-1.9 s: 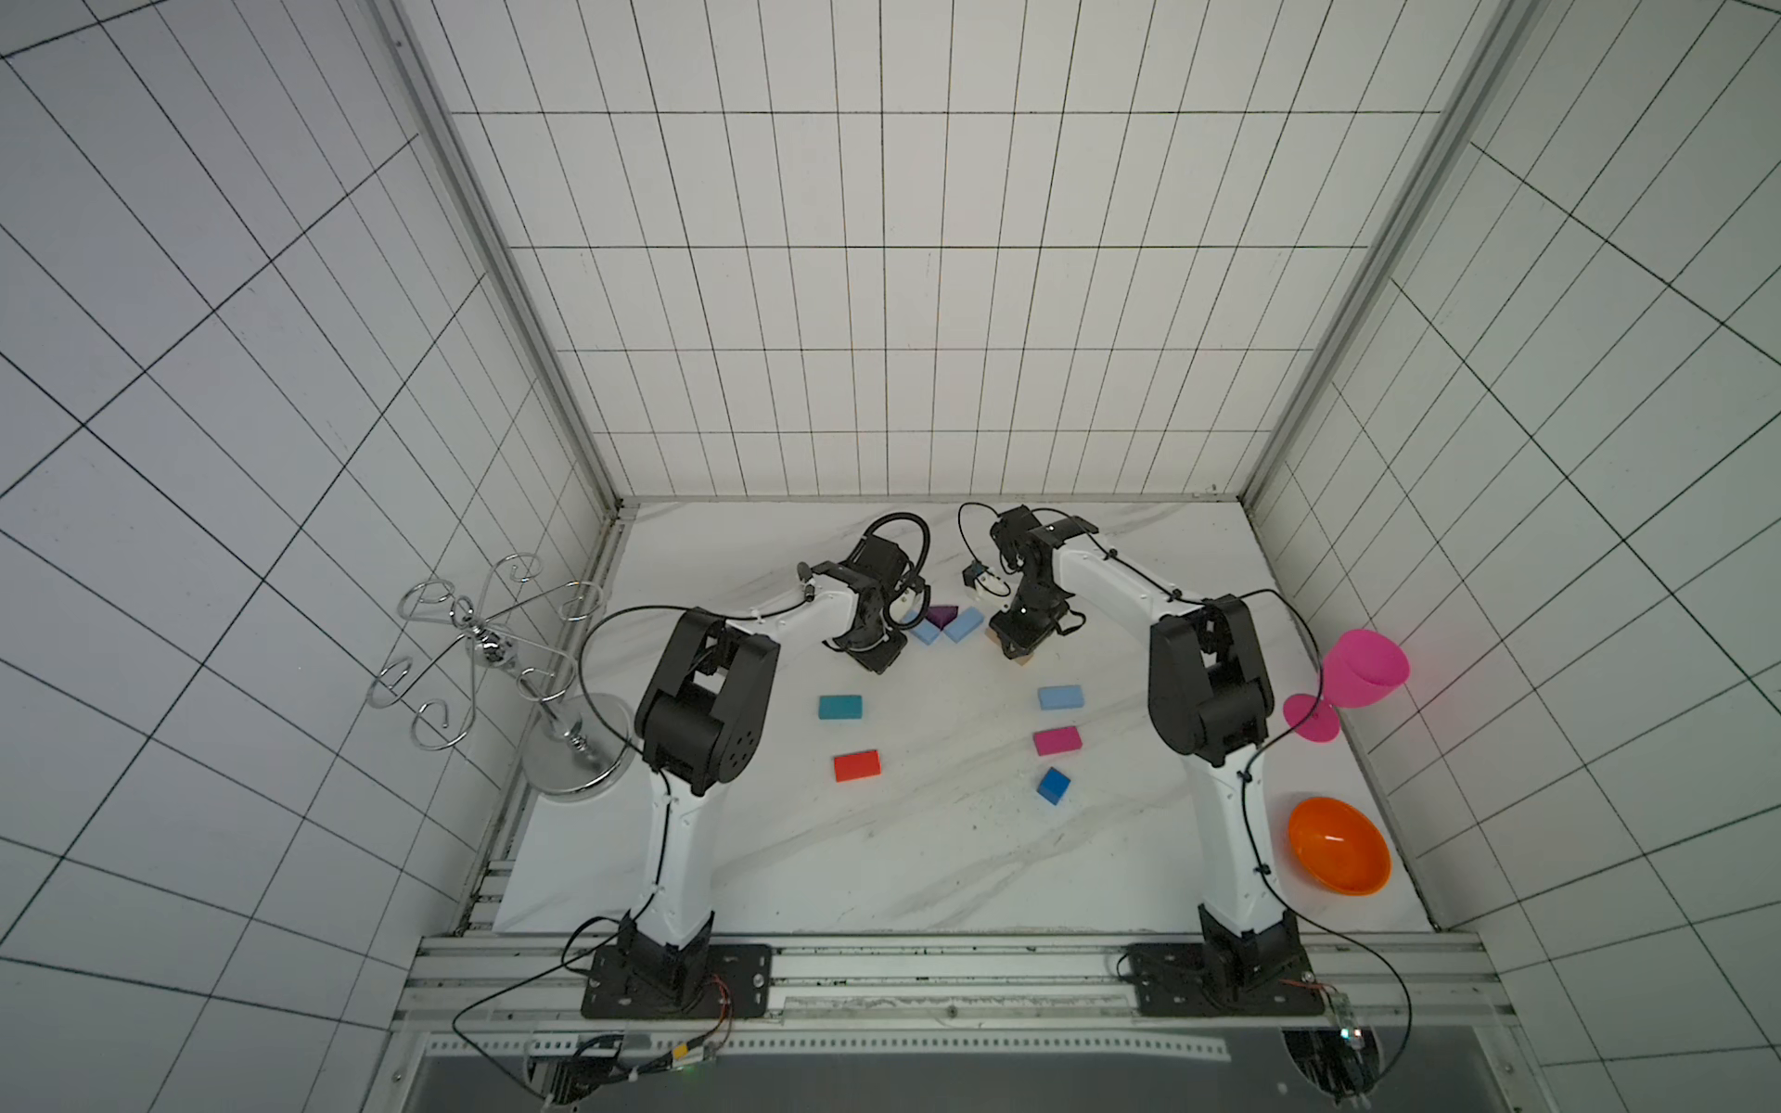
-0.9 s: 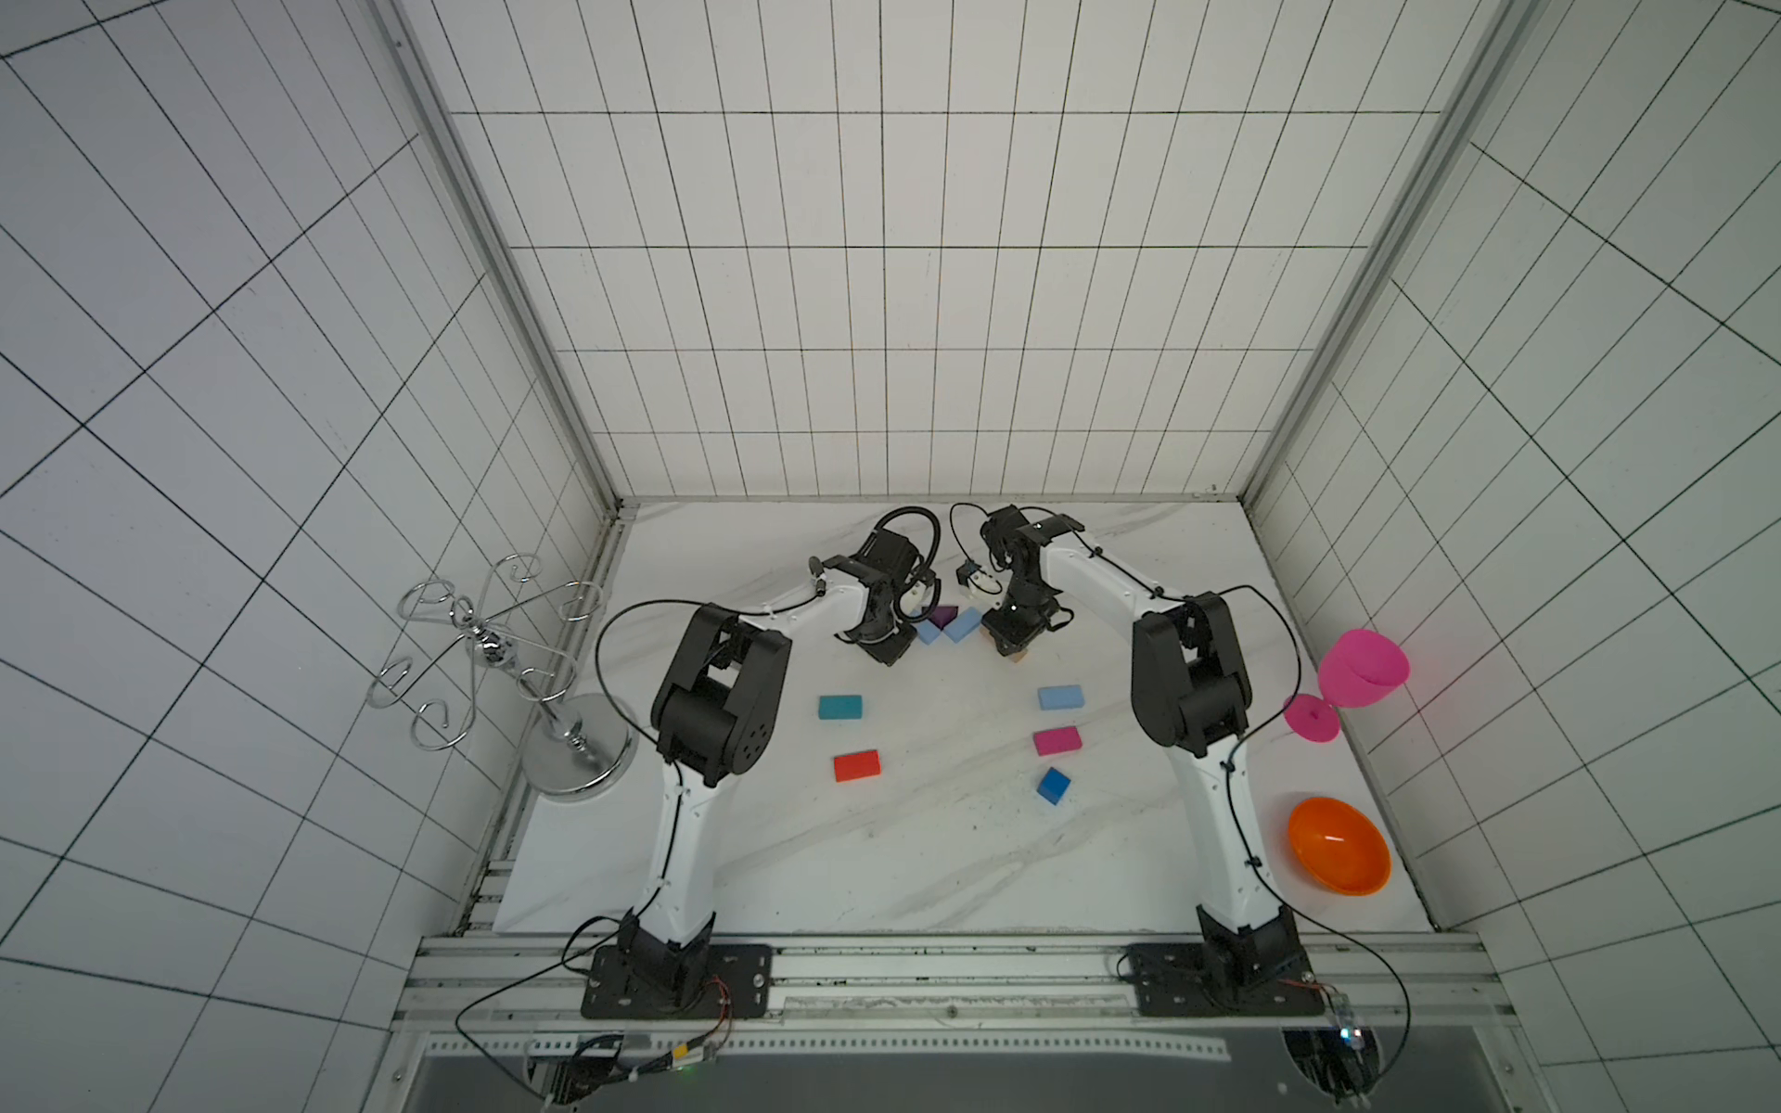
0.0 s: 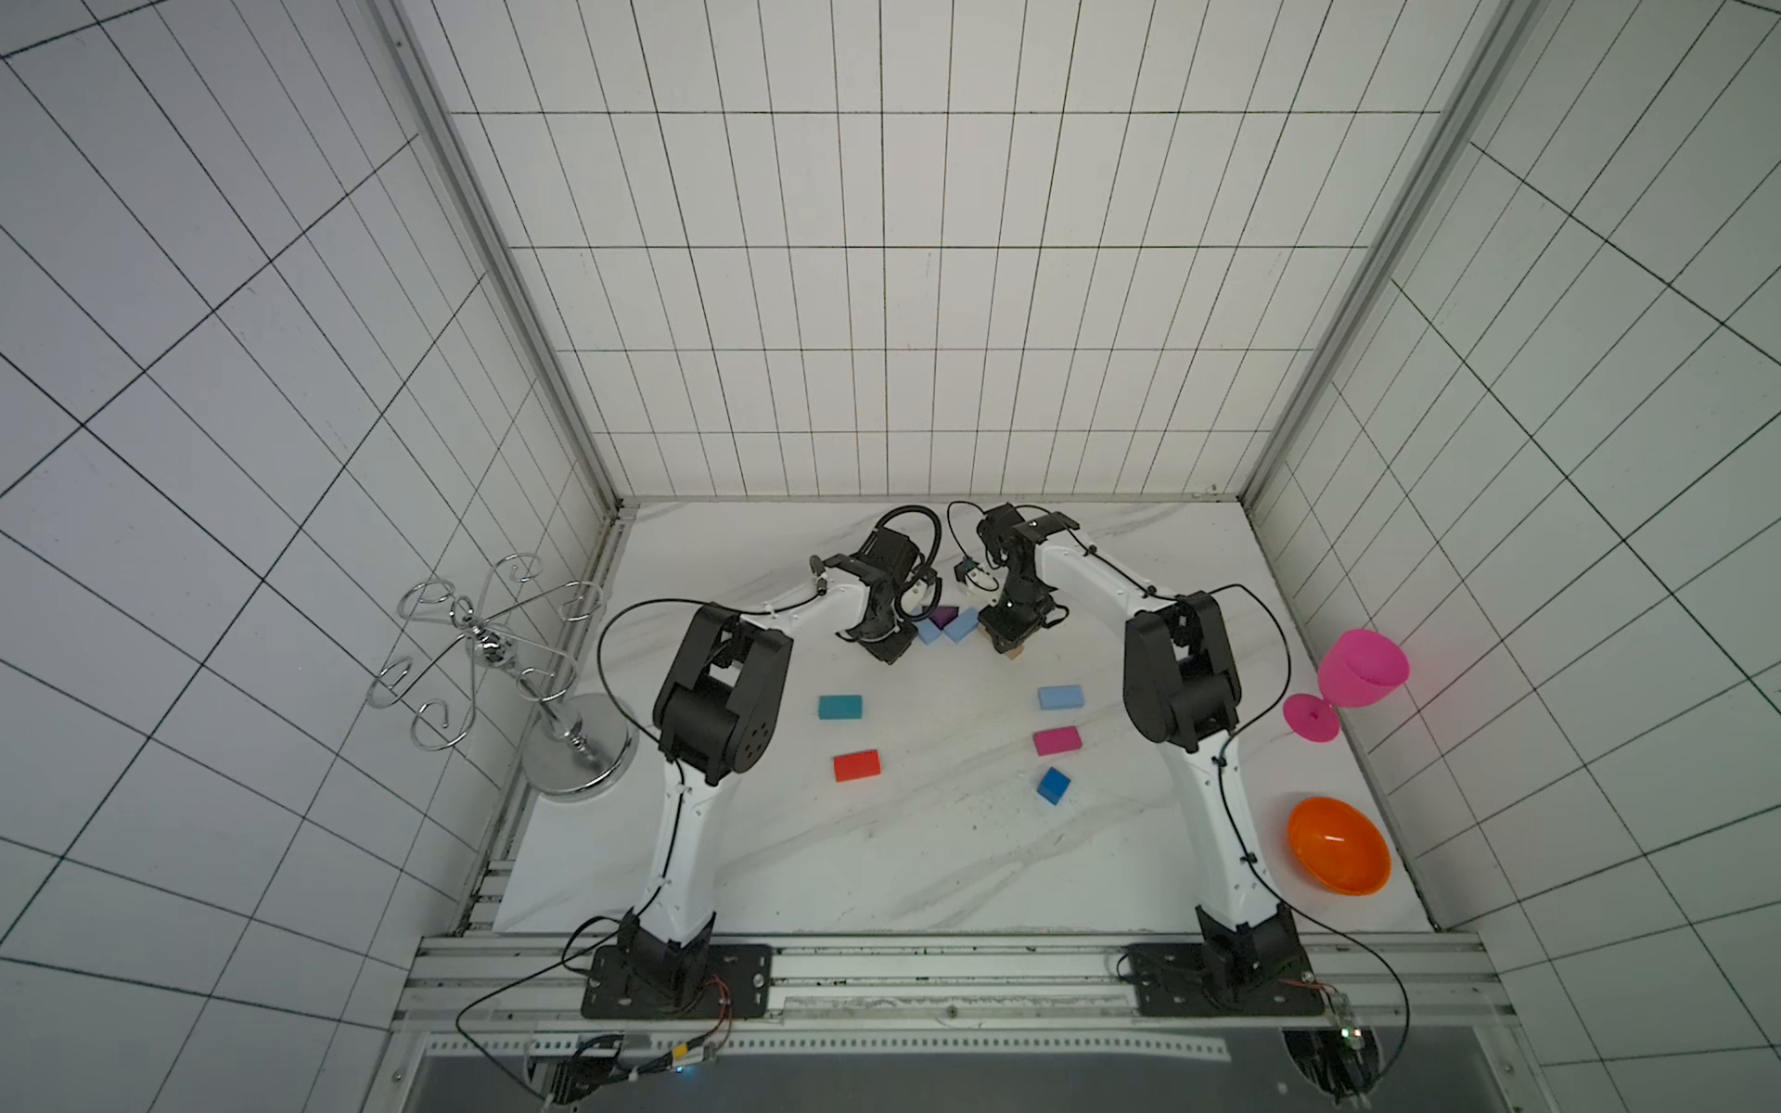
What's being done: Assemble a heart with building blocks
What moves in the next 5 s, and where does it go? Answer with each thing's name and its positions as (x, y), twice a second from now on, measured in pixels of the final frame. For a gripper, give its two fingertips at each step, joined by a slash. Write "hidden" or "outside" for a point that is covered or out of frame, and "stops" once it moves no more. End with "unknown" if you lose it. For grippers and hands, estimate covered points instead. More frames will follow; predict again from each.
light blue block: (1060, 696) (1060, 696) (1060, 696) (1060, 696) (1060, 696) (1060, 696) (1060, 696) (1059, 696) (1054, 696) (1056, 689) (1075, 656)
robot's left gripper: (885, 641)/(895, 649) (876, 632)/(902, 654) (851, 620)/(885, 643) (770, 619)/(825, 602) (791, 729)/(833, 688) (805, 739)/(843, 698) (816, 739)/(847, 704) (832, 730)/(860, 696) (839, 724)/(854, 705) (837, 731)/(850, 718) (882, 731)/(894, 719)
robot's right gripper: (1000, 648)/(1009, 640) (994, 656)/(1012, 641) (981, 661)/(1021, 629) (1056, 669)/(1091, 622) (1066, 706)/(1086, 654) (1064, 719)/(1082, 670) (1063, 719)/(1079, 677) (1063, 719)/(1076, 688) (1064, 716)/(1070, 703) (1061, 710)/(1069, 697) (1070, 664)/(1087, 659)

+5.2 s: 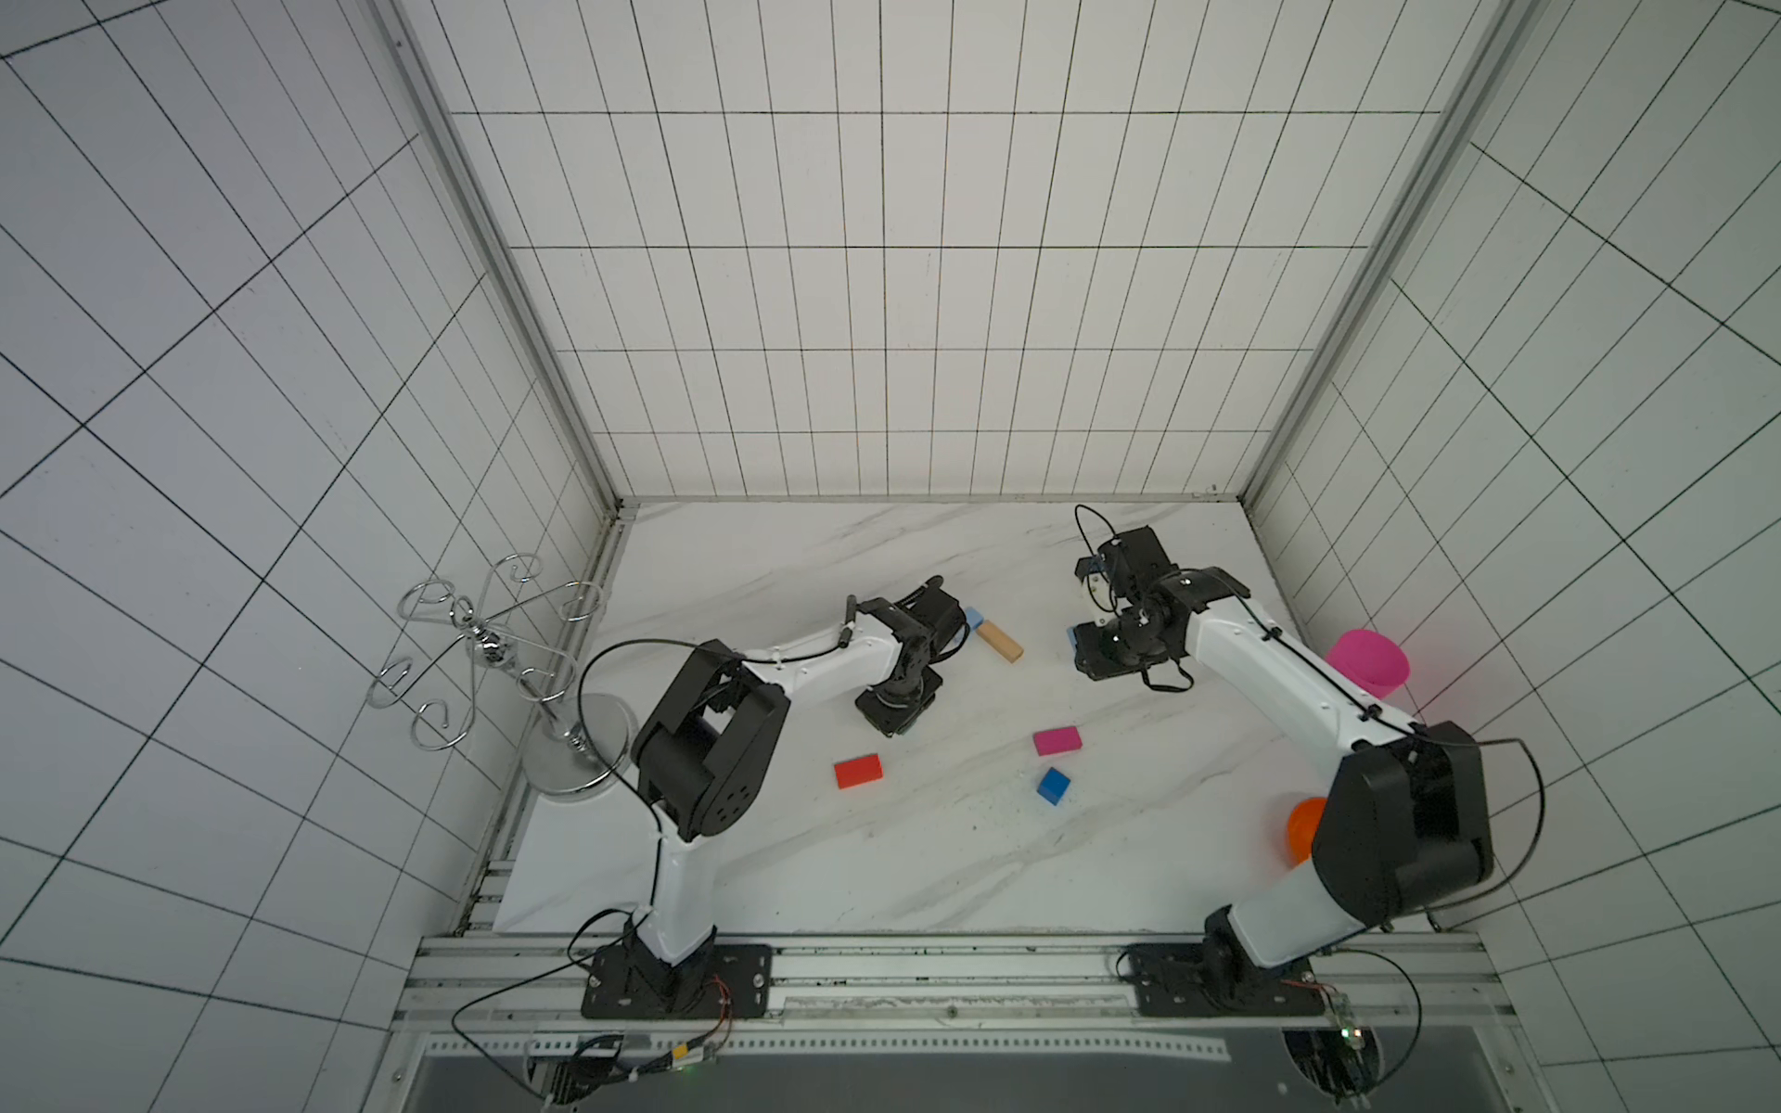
robot's left gripper: (897, 724)/(909, 712) (916, 706)/(927, 694) (907, 680)/(918, 669) (908, 677)/(919, 666) (907, 676)/(918, 665) (904, 674)/(915, 663) (895, 685)/(927, 653) (886, 645)/(930, 614) (798, 674)/(848, 648) (757, 686)/(806, 657) (749, 686)/(798, 658)
robot's right gripper: (1080, 665)/(1098, 661) (1087, 669)/(1105, 665) (1088, 671)/(1106, 667) (1086, 675)/(1104, 671) (1084, 678)/(1102, 674) (1081, 680)/(1099, 677) (1080, 681)/(1098, 678) (1071, 658)/(1090, 658) (1019, 697)/(1038, 700) (1002, 697)/(1019, 705) (982, 697)/(997, 706)

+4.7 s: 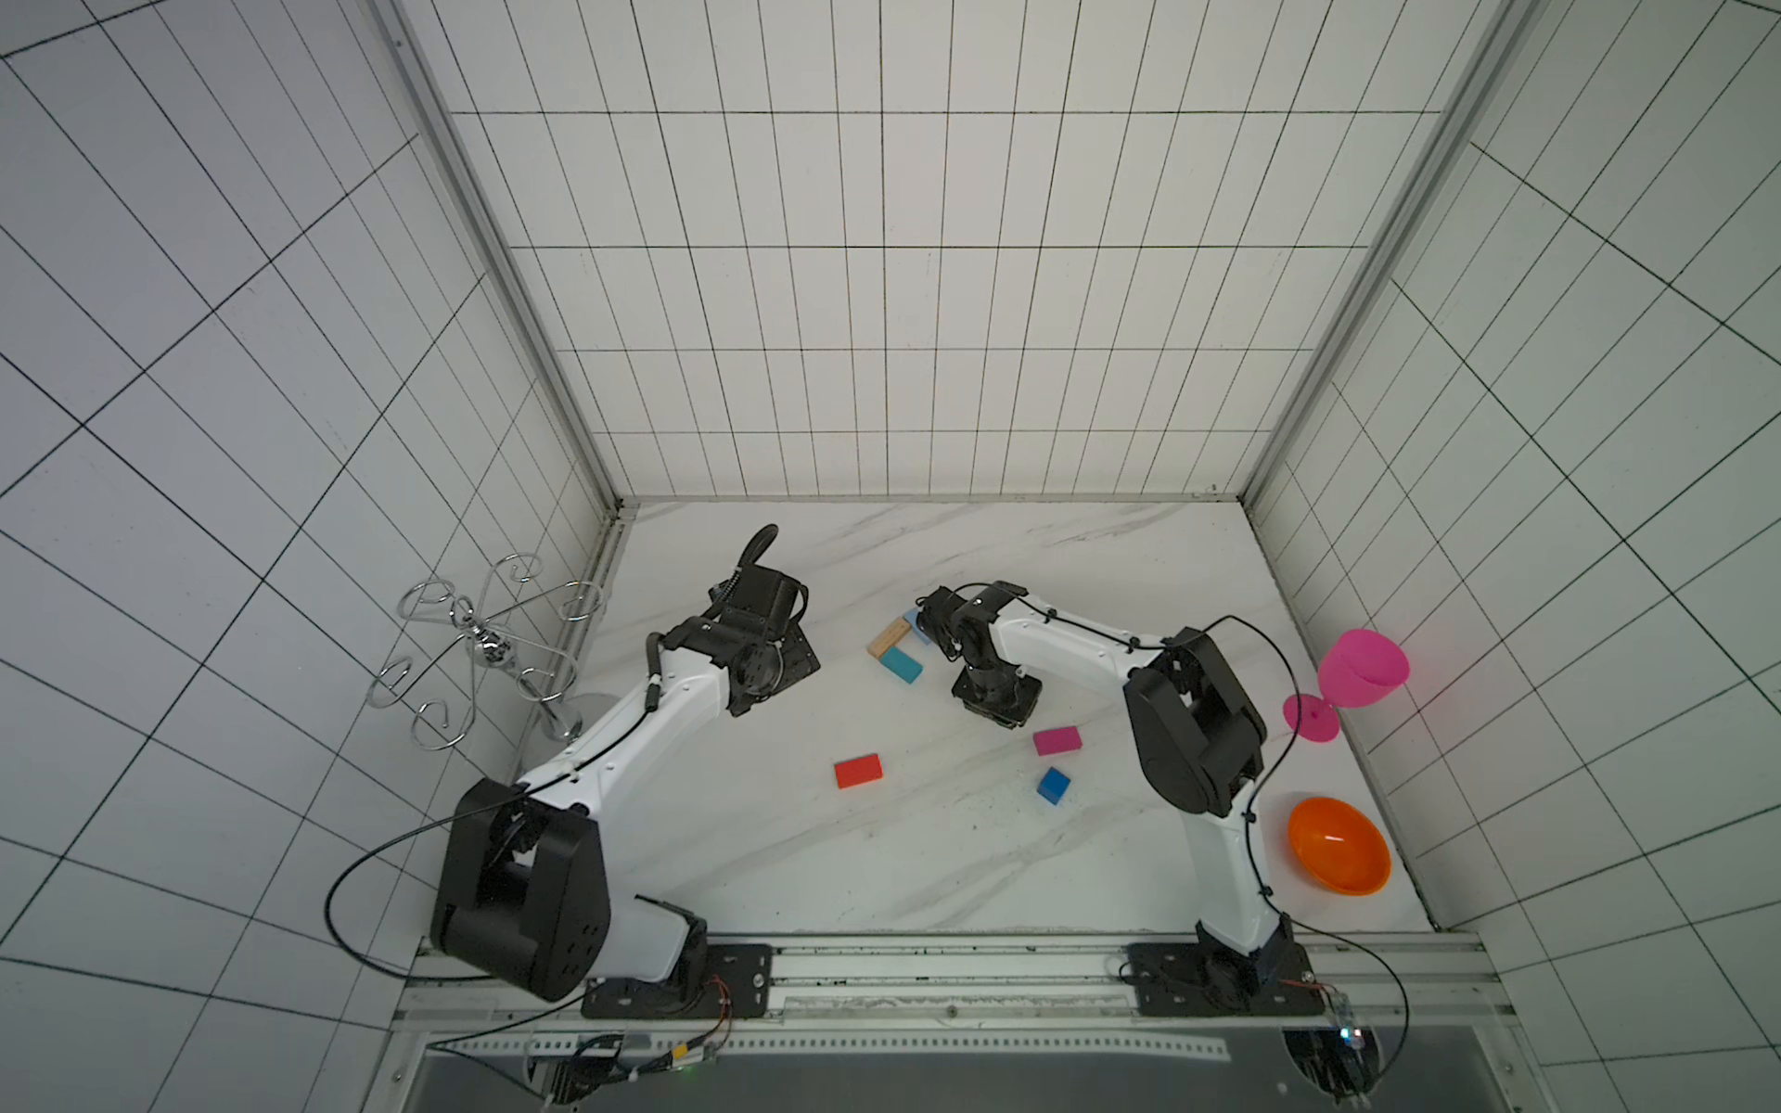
robot's right gripper: (998, 712)/(1014, 720) (978, 700)/(993, 709) (979, 686)/(994, 696) (977, 680)/(991, 690) (978, 675)/(992, 685) (979, 670)/(992, 680) (979, 670)/(992, 680) (980, 670)/(993, 681) (980, 670)/(993, 681) (977, 669)/(999, 687) (970, 665)/(1011, 697)

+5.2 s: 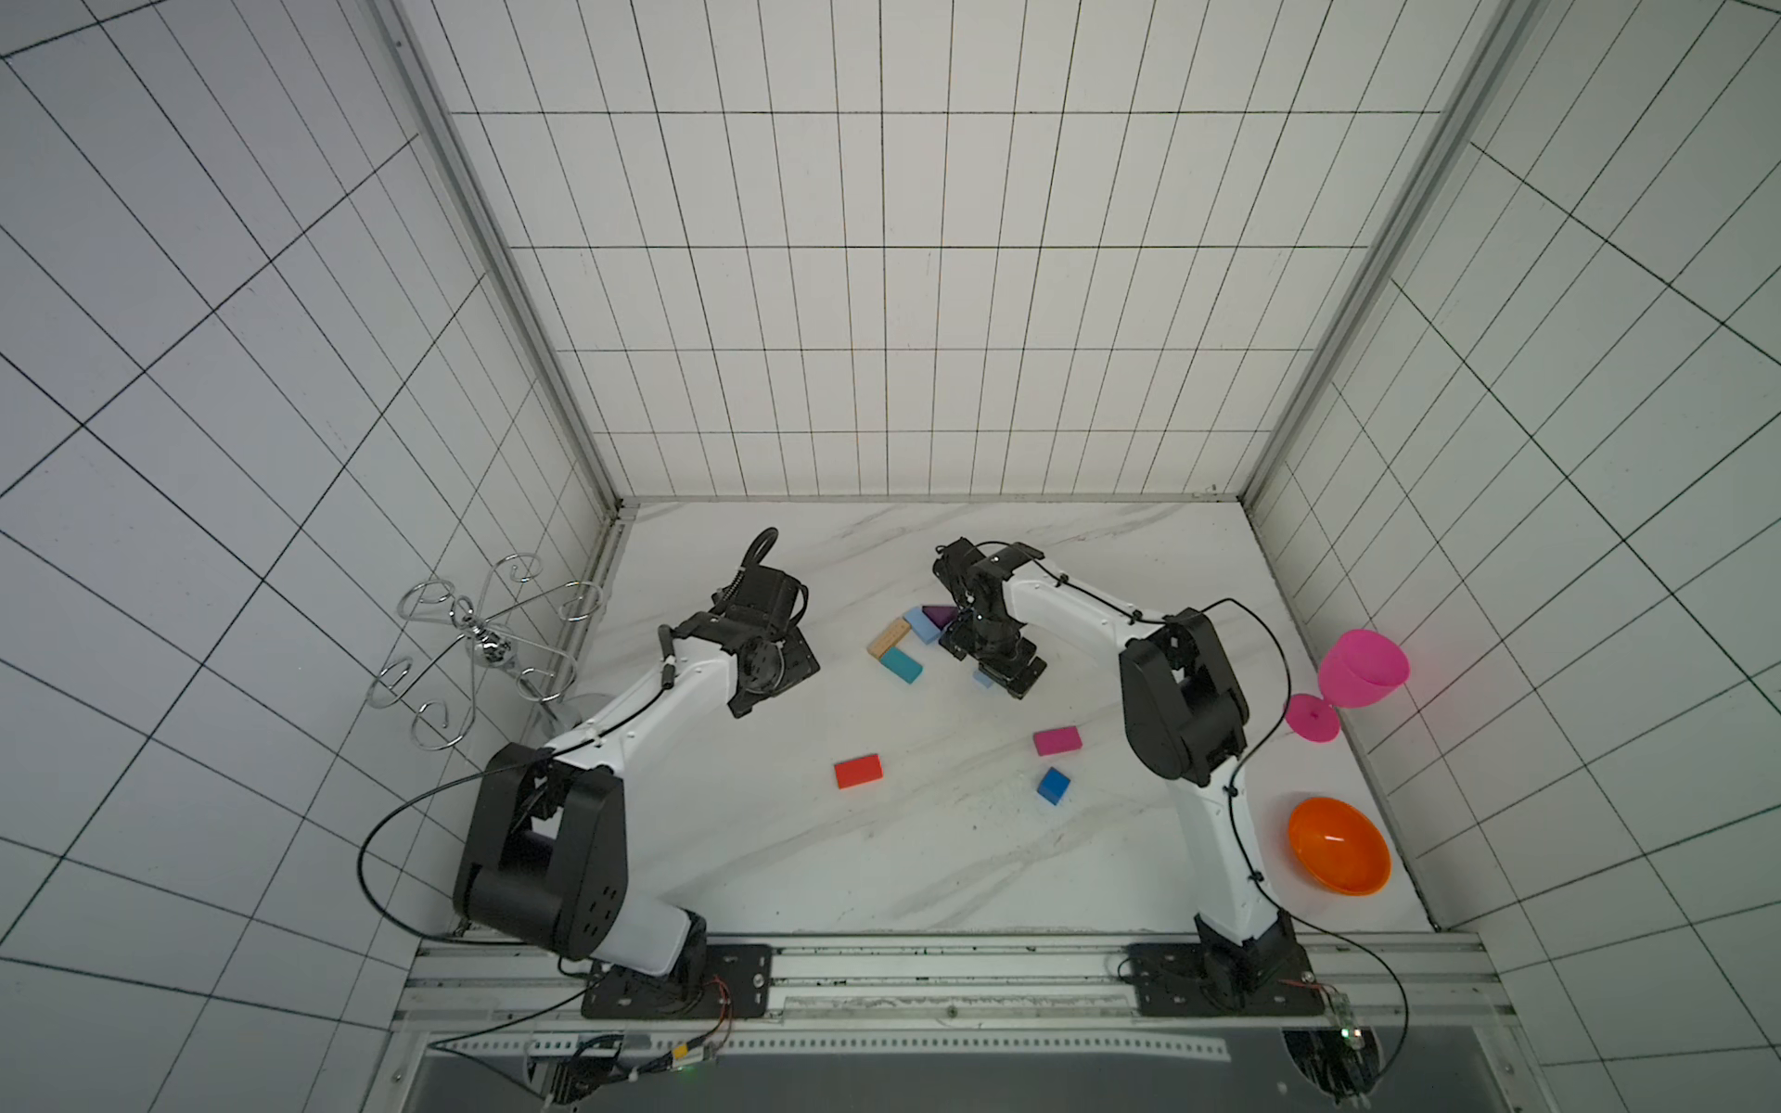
red block: (857, 771) (857, 771) (857, 771) (857, 771) hidden hidden hidden hidden (949, 718) (943, 709) (937, 700)
magenta block: (1058, 740) (1058, 740) (1058, 740) (1058, 740) (1058, 738) (1058, 735) (1046, 710) hidden hidden hidden (1091, 667)
robot's left gripper: (752, 692)/(800, 663) (763, 749)/(807, 689) (827, 811)/(858, 742) (838, 815)/(864, 748) (855, 803)/(875, 744) (864, 777)/(871, 755) (871, 736)/(881, 722) (910, 746)/(923, 736) (948, 729)/(961, 719) (944, 713)/(957, 703) (940, 709)/(952, 699)
robot's right gripper: (965, 657)/(1016, 693) (1009, 653)/(1078, 650) (1067, 770)/(1083, 709) (1060, 756)/(1071, 700) (1051, 753)/(1060, 708) (1054, 745)/(1057, 729) (1045, 675)/(1058, 663) (1069, 656)/(1088, 652) (1088, 657)/(1108, 653) stops

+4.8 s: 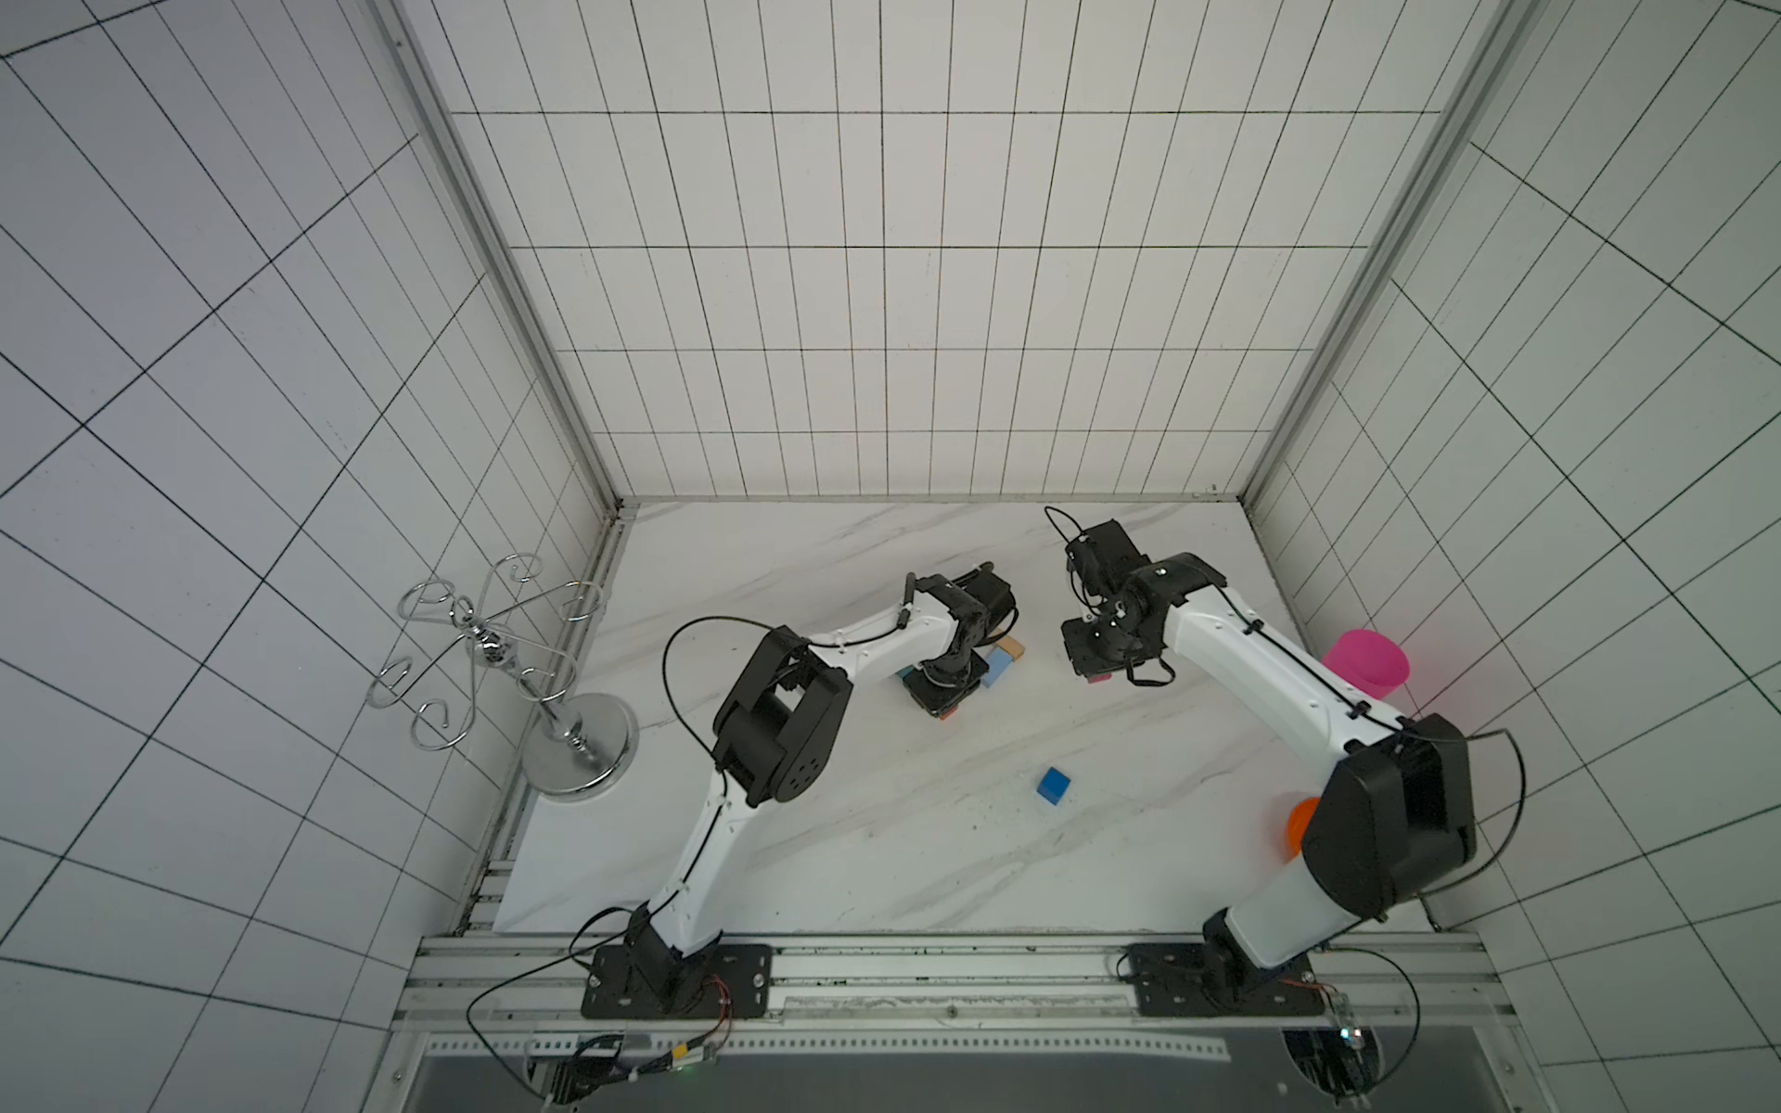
magenta block: (1094, 665) (1088, 671) (1085, 668) (1085, 668) (1085, 671) (1099, 684) (1076, 732) (1023, 754) (985, 735) (967, 724) (966, 718)
robot's left gripper: (940, 709)/(952, 699) (937, 707)/(950, 697) (935, 705)/(947, 695) (930, 707)/(947, 694) (916, 710)/(950, 686) (911, 636)/(964, 612) (784, 678)/(851, 651) (776, 690)/(843, 663) (765, 696)/(831, 666) stops
robot's right gripper: (1083, 660)/(1103, 656) (1078, 667)/(1097, 663) (1073, 663)/(1093, 659) (1072, 664)/(1091, 661) (1070, 665)/(1089, 661) (1095, 648)/(1117, 649) (1082, 739)/(1102, 749) (1014, 743)/(1033, 753) (973, 723)/(991, 731) (958, 717)/(975, 724) (964, 708)/(981, 716)

